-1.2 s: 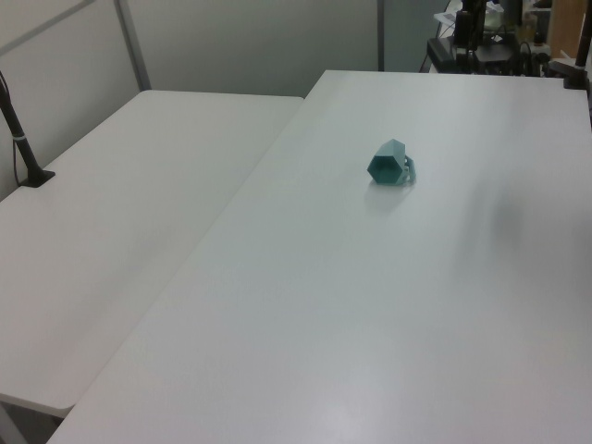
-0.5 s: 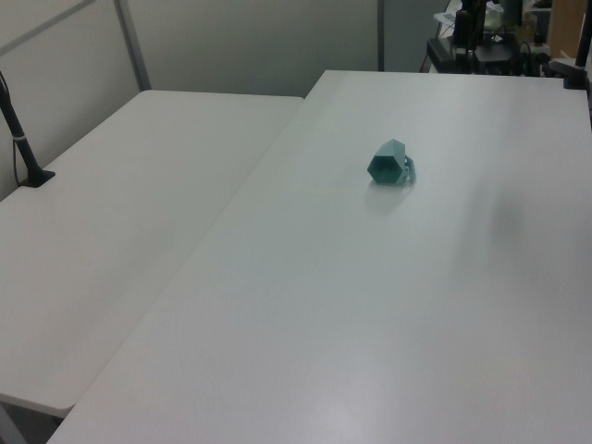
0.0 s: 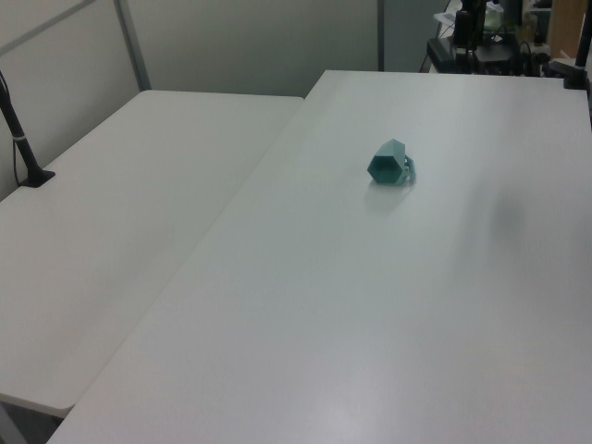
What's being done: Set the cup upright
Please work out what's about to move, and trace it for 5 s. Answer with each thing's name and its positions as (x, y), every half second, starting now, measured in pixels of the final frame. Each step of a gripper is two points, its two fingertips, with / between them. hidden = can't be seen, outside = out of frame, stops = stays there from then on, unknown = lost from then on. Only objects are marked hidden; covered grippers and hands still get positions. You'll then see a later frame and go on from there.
teal hexagonal cup: (390, 163) (390, 163) (390, 163) (390, 163) (390, 163) (390, 163) (390, 163) (390, 163) (390, 160) (395, 118) (418, 137)
gripper: (473, 48)/(462, 62) (465, 58)/(454, 72) (415, 89)/(399, 113) (390, 119)/(375, 157) (380, 140)/(370, 178) (388, 135)/(380, 172) (391, 137)/(384, 169) (389, 145)/(388, 155) (388, 145)/(387, 149) (399, 94)/(398, 98) (428, 127)/(426, 130)

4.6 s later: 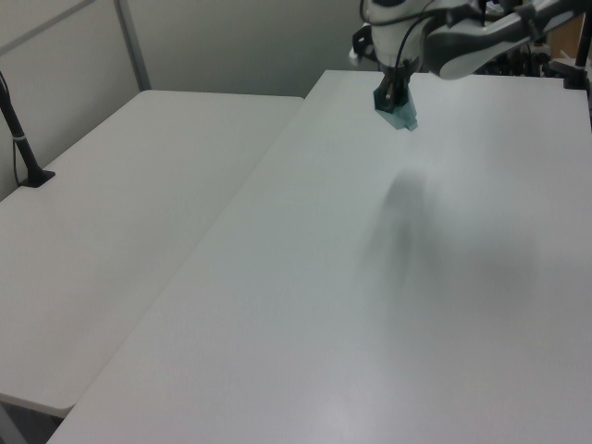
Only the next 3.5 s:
teal hexagonal cup: (396, 106) (425, 146) (424, 157) (423, 171) (422, 183) stops
gripper: (405, 92)/(403, 95) (433, 131)/(431, 134) (431, 147)/(429, 149) (436, 162)/(434, 164) (432, 173)/(430, 174) (433, 175)/(429, 177) (441, 136)/(420, 149) (457, 82)/(443, 99)

